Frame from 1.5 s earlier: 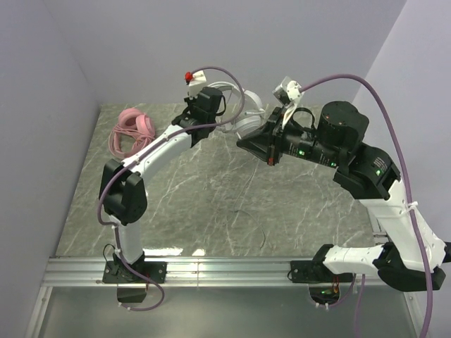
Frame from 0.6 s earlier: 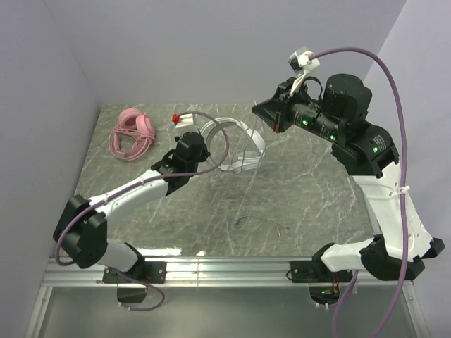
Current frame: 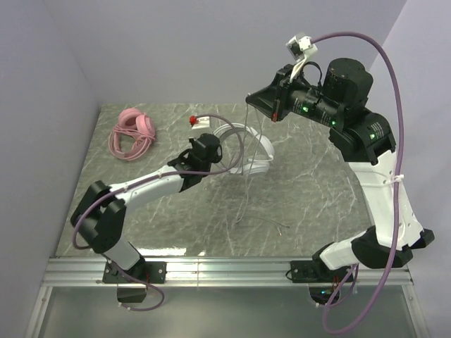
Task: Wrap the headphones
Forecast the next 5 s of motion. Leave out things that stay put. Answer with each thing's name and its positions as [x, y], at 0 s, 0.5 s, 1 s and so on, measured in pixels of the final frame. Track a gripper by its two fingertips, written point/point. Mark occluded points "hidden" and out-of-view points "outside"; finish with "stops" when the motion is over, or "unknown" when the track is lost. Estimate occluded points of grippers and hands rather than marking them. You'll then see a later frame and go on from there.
white headphones with cable: [244, 149] [238, 159] [233, 168] [228, 166] [224, 145] [225, 134] [226, 128] [228, 104] [228, 89] [227, 85] [224, 96]
left gripper: [214, 138]/[218, 140] [207, 149]/[212, 151] [201, 160]/[206, 162] [195, 158]/[199, 161] [189, 138]/[193, 141] [191, 127]/[194, 129] [190, 120]/[194, 123] [191, 104]/[194, 107] [191, 94]/[193, 96] [193, 94]/[196, 97] [194, 99]/[198, 101]
right gripper: [245, 99]/[247, 101] [256, 101]/[257, 103] [266, 103]/[268, 105] [270, 112]/[271, 114] [263, 133]/[264, 135] [251, 152]/[253, 155] [234, 162]/[236, 164] [224, 164]/[225, 166] [215, 183]/[216, 185] [201, 204]/[202, 206] [195, 202]/[196, 204]

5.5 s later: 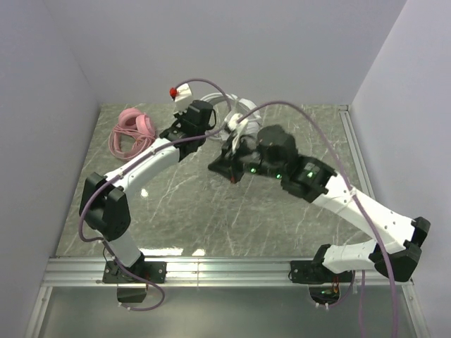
white headphones with cable: [230, 117] [230, 132] [233, 141] [228, 150] [226, 155] [227, 163] [226, 160] [228, 150] [227, 139] [226, 124] [221, 112]
left gripper: [202, 109]/[206, 111] [202, 123]/[206, 126] [206, 132]/[210, 134] [199, 140]/[203, 142] [194, 150]/[199, 153] [192, 154]/[197, 156] [191, 148]/[196, 151] [192, 139]/[196, 142] [190, 131]/[194, 134] [187, 119]/[191, 122] [183, 109]/[186, 112]
right gripper: [208, 166]/[209, 168] [228, 145]/[229, 147] [239, 136]/[240, 138] [253, 132]/[255, 133] [259, 131]/[261, 132] [258, 138]/[260, 140] [257, 148]/[259, 151] [257, 155]/[259, 158] [250, 161]/[252, 163] [242, 161]/[243, 163] [237, 160]/[239, 162]

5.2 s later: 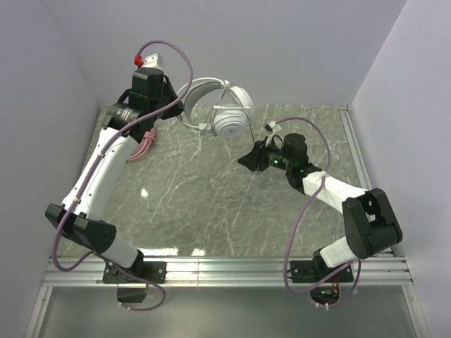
white headphones with cable: [218, 108] [214, 104] [217, 105] [216, 109] [216, 114] [216, 120] [218, 122] [222, 121] [223, 130] [220, 120] [218, 109]
left gripper: [180, 106]/[184, 108] [176, 102]/[180, 104] [179, 102]/[183, 105] [181, 115]/[185, 117] [182, 121]/[186, 123] [184, 127]/[188, 129] [187, 132]/[192, 134] [191, 133]/[196, 134] [192, 138]/[197, 139] [187, 128]/[192, 129] [183, 122]/[188, 123]
right gripper: [237, 161]/[238, 163] [240, 163]/[241, 165] [234, 166]/[235, 168] [215, 182]/[216, 184] [212, 180]/[213, 182] [210, 175]/[212, 177] [218, 164]/[220, 167] [222, 153]/[223, 157] [219, 163]/[221, 166] [217, 185]/[218, 188] [219, 183]/[220, 185]

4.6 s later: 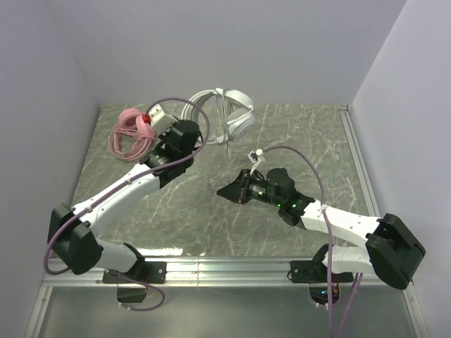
white headphones with cable: [219, 117] [218, 108] [222, 104] [220, 100] stops
left gripper: [186, 125]/[191, 126] [183, 122]/[188, 123] [186, 121]/[190, 123] [181, 116]/[185, 118] stops
right gripper: [216, 192]/[218, 194] [220, 180]/[221, 182] [223, 174]/[225, 175] [222, 172]/[227, 171] [219, 166]/[232, 160] [222, 159]/[234, 153] [225, 152]/[236, 145] [226, 152]/[233, 148] [226, 153]/[228, 153] stops

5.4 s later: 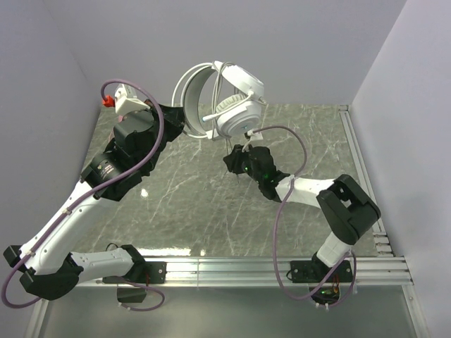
white headphones with cable: [221, 100] [221, 100] [223, 95] [232, 102] [238, 105] [237, 113] [237, 122] [234, 130] [234, 134] stops
left gripper: [181, 115]/[185, 117] [181, 115]/[185, 117] [187, 113]/[191, 115] [199, 112]/[203, 114] [206, 109]/[210, 111] [206, 111]/[210, 113] [205, 119]/[209, 121] [205, 128]/[209, 130] [207, 137]/[212, 139] [210, 144]/[214, 146] [211, 143]/[215, 145]
right gripper: [223, 158]/[225, 158] [224, 161]/[226, 161] [220, 180]/[221, 182] [218, 198]/[219, 201] [221, 212]/[223, 215] [222, 227]/[225, 229] [206, 225]/[208, 227] [204, 199]/[206, 201] [212, 175]/[213, 177] [218, 151]/[219, 154] [216, 141]/[216, 144]

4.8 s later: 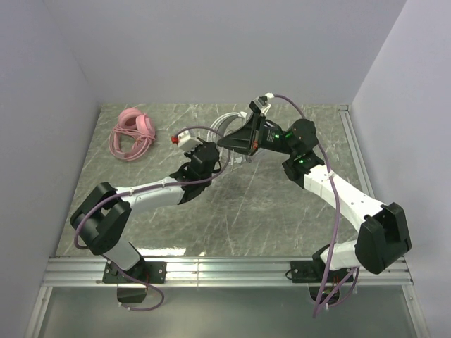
white headphones with cable: [237, 137] [238, 140] [234, 149] [230, 155] [232, 158] [237, 162] [242, 167] [243, 167] [242, 165] [242, 167] [242, 171]
left gripper: [211, 144]/[216, 146] [211, 146]/[215, 148] [205, 157]/[209, 158] [202, 165]/[207, 165] [204, 167]/[209, 168] [210, 167]/[214, 168] [215, 167]/[220, 169] [218, 164]/[222, 166] [218, 159]/[222, 161] stops
right gripper: [217, 142]/[218, 145] [211, 138]/[212, 140] [219, 135]/[220, 137] [225, 128]/[226, 131] [225, 125]/[227, 128] [227, 133]/[228, 136] [228, 141]/[230, 143] [228, 147]/[230, 149] [227, 151]/[230, 153] [226, 153]/[229, 155] [225, 155]/[228, 157]

